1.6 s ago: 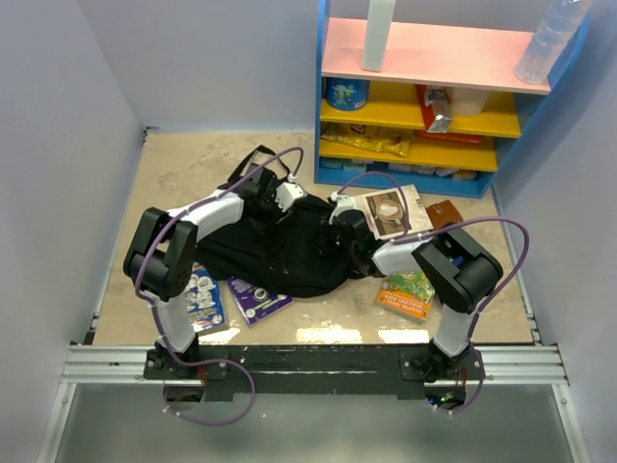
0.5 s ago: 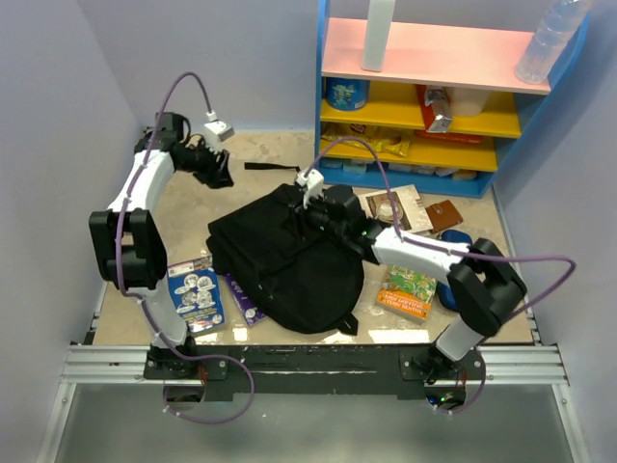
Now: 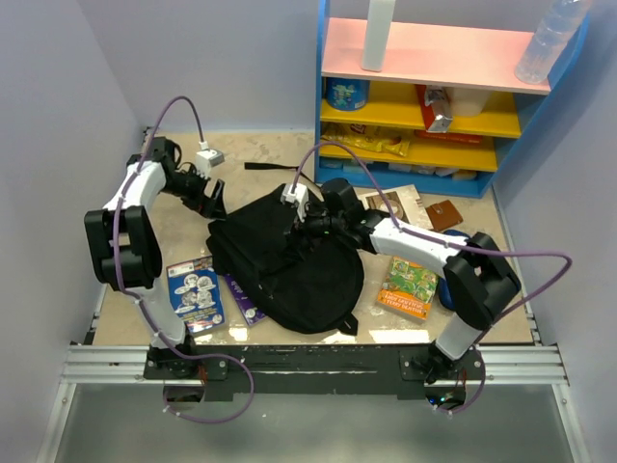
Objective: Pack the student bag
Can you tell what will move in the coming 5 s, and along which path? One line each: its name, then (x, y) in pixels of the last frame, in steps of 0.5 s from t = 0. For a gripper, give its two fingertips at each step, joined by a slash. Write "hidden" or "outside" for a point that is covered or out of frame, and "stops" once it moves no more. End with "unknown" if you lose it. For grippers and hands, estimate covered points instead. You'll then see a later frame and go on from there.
black backpack: (287, 260) (286, 257) (278, 240) (262, 234) (261, 241) (262, 243) (262, 243) (262, 245) (263, 252) (264, 266) (264, 276)
blue paperback book: (196, 295) (196, 295) (196, 295) (196, 295) (196, 295) (196, 295) (196, 295) (195, 296) (193, 298) (188, 301) (183, 302)
purple paperback book: (255, 286) (255, 286) (255, 286) (255, 286) (255, 286) (255, 286) (255, 286) (254, 287) (251, 293) (245, 302) hidden
robot's left gripper: (210, 205)/(227, 217) (196, 174)/(217, 188) (178, 170)/(202, 184) (150, 171)/(175, 181) (150, 166)/(174, 176) (230, 178)/(246, 195) (219, 201)/(239, 216) (217, 202)/(237, 217) (216, 202)/(236, 218) (235, 201)/(253, 220) (241, 211)/(256, 231)
robot's right gripper: (279, 257)/(287, 234) (263, 307)/(269, 278) (261, 255)/(261, 254) (227, 215)/(227, 213) (229, 271)/(242, 246) (268, 203)/(284, 188) (263, 234)/(270, 215) (267, 242)/(267, 226) (271, 248)/(269, 235) (270, 268)/(269, 258) (265, 280)/(266, 271)

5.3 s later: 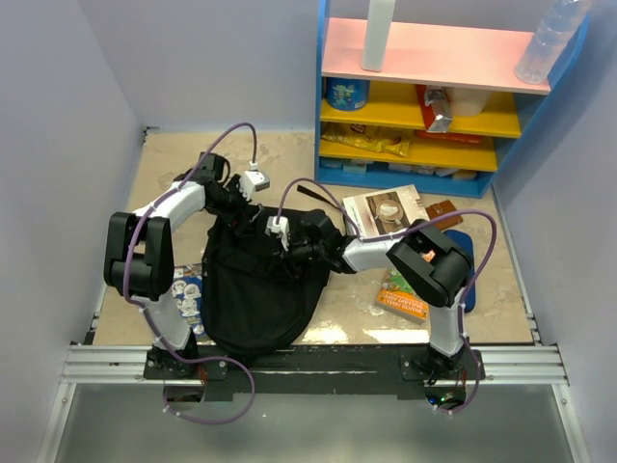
black backpack: (263, 279) (263, 279) (263, 279) (264, 280) (264, 281) (263, 282) (262, 280) (259, 266) (257, 255) stops
robot's left gripper: (241, 211)/(255, 232) (249, 228)/(258, 253) (255, 230)/(261, 257) (264, 234)/(263, 261) (265, 247)/(265, 255) (264, 247)/(264, 247) (262, 241)/(262, 241) (261, 216)/(261, 216) (246, 207)/(246, 207) stops
robot's right gripper: (266, 280)/(268, 274) (268, 273)/(270, 270) (269, 274)/(271, 271) (271, 276)/(272, 274) (272, 278)/(273, 275) (272, 282)/(273, 280) (271, 282)/(273, 280) (269, 274)/(275, 267) (286, 215)/(315, 203) (414, 185)/(439, 205) (441, 195)/(463, 218)

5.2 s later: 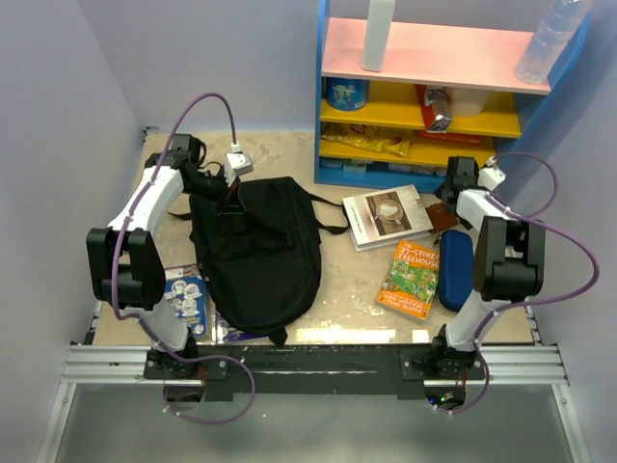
brown leather wallet: (443, 216) (440, 217) (438, 218) (429, 217) (407, 212) (388, 196) (369, 186) (297, 229) (267, 257) stops
white book with coffee cup cover: (388, 216) (386, 216) (383, 217) (374, 217) (354, 214) (350, 213) (366, 219) stops
robot's right gripper: (447, 198)/(468, 220) (436, 202)/(458, 221) (433, 204)/(456, 222) (442, 213)/(450, 219) (412, 190)/(421, 194) (392, 171)/(404, 175) (378, 159)/(393, 163) (258, 223)/(272, 219) (250, 238)/(277, 230) (270, 252)/(293, 243) (273, 247)/(286, 243)

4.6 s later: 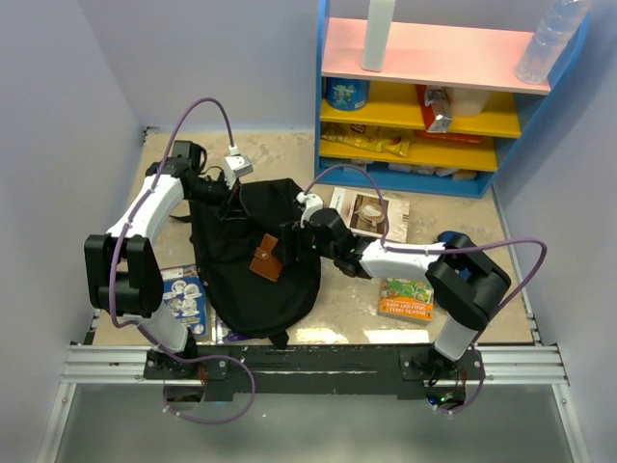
brown leather wallet: (269, 258) (265, 263) (264, 265) (265, 265) (265, 266) (265, 260) (264, 250) (260, 248) (248, 246) (253, 246) (255, 248)
robot's right gripper: (273, 252)/(295, 243) (271, 247)/(281, 244) (270, 255)/(279, 251) (274, 267)/(295, 264) (266, 266)/(270, 266) (264, 247)/(265, 246) (267, 237)/(268, 236) (259, 249)/(260, 247) (241, 247)/(242, 246) (250, 255)/(253, 247) (260, 274)/(267, 260)

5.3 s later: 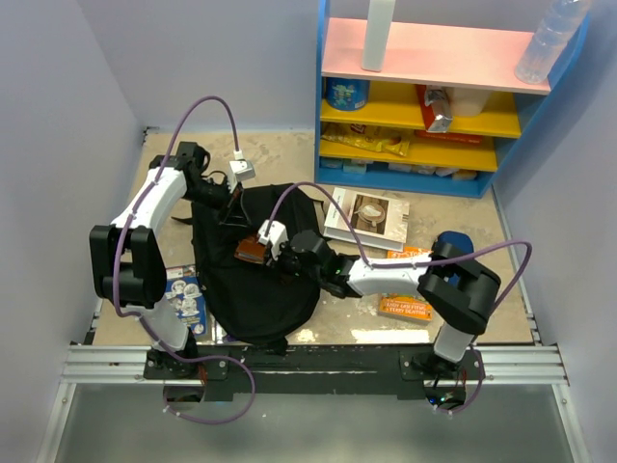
robot's left gripper: (251, 224)/(251, 224) (251, 225)/(251, 225) (251, 224)/(251, 224) (228, 216)/(234, 234) (222, 242)/(227, 264) (199, 228)/(210, 249) (199, 223)/(212, 243) (200, 225)/(213, 245) stops
robot's right gripper: (261, 267)/(261, 267) (257, 251)/(257, 251) (258, 231)/(258, 231) (262, 249)/(269, 238) (255, 238)/(260, 228) (234, 235)/(241, 225) (235, 252)/(242, 247) (229, 244)/(235, 241) (227, 244)/(232, 242) (228, 241)/(228, 241) (231, 235)/(231, 235)

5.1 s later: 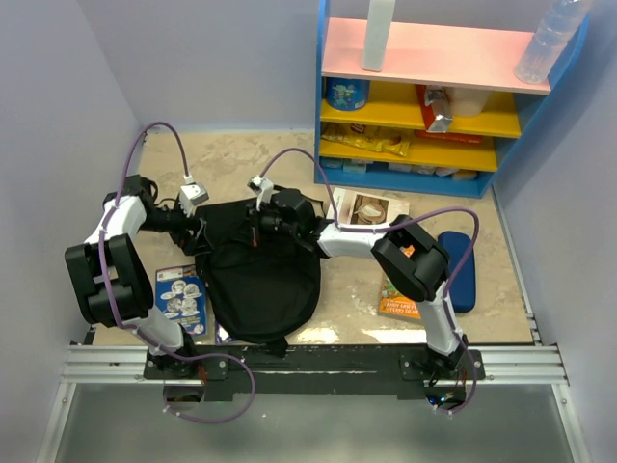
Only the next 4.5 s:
robot's left gripper: (200, 229)/(213, 248) (206, 243)/(210, 251) (206, 245)/(209, 251) (207, 229)/(215, 250) (234, 240)/(235, 262) (233, 226)/(236, 249) (235, 244)/(235, 257) (234, 248)/(234, 251) (233, 246)/(233, 249) (223, 246)/(223, 249)
robot's right gripper: (232, 235)/(232, 235) (240, 236)/(240, 236) (253, 231)/(253, 231) (259, 227)/(259, 227) (258, 227)/(258, 227) (260, 230)/(260, 230) (260, 231)/(260, 231) (265, 228)/(265, 228) (283, 225)/(283, 225) (300, 220)/(300, 220)

